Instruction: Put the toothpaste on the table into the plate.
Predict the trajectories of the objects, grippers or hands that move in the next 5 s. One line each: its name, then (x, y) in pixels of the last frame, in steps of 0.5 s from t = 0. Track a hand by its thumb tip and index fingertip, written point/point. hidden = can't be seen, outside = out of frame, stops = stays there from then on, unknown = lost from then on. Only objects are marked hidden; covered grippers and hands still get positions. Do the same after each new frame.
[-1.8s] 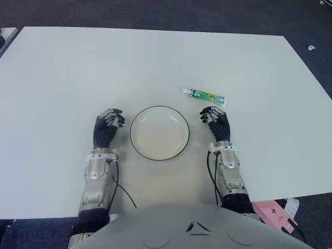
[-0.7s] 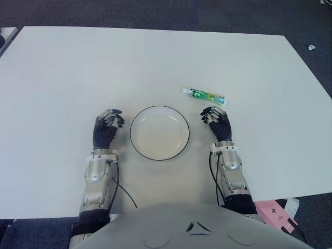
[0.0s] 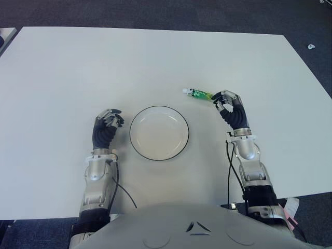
right robot hand: (217, 102)/(211, 99) (224, 76)/(220, 70) (218, 66)/(215, 54) (211, 64)/(207, 51) (203, 75)/(199, 65) (201, 86)/(196, 77) (200, 98)/(194, 89) (202, 101)/(196, 90) (204, 103)/(197, 92) (204, 105)/(197, 93) (201, 107)/(197, 94)

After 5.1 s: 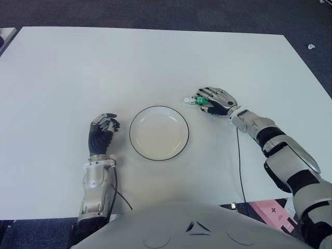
green toothpaste tube: (206, 101) (206, 101) (208, 99) (212, 97) (214, 96) (214, 96) (214, 96) (214, 95) (208, 90) (197, 87) (186, 85)
right robot hand: (201, 107)/(197, 94) (200, 107)/(199, 94) (202, 105)/(202, 92) (209, 102)/(206, 92) (213, 100)/(209, 92) (213, 100)/(209, 92) (213, 100)/(209, 92) (212, 99)/(208, 93) (206, 94)/(201, 87) (196, 92)/(189, 85) (186, 91)/(177, 84)

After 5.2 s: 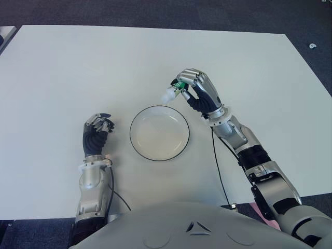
green toothpaste tube: (181, 85) (169, 103) (162, 120) (160, 129) (163, 134) stops
right robot hand: (183, 90)/(172, 84) (172, 107)/(160, 103) (168, 122)/(155, 118) (168, 134)/(154, 123) (170, 145)/(150, 115) (172, 144)/(152, 110) (178, 137)/(164, 99) (186, 127)/(180, 93) (196, 117)/(197, 93) (205, 107)/(213, 93) (210, 109)/(211, 107)

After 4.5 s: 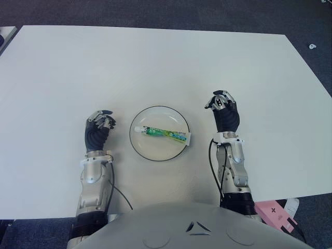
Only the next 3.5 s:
right robot hand: (205, 107)/(213, 93) (210, 109)/(211, 107) (213, 110)/(208, 115) (213, 109)/(207, 115) (212, 108)/(206, 114) stops

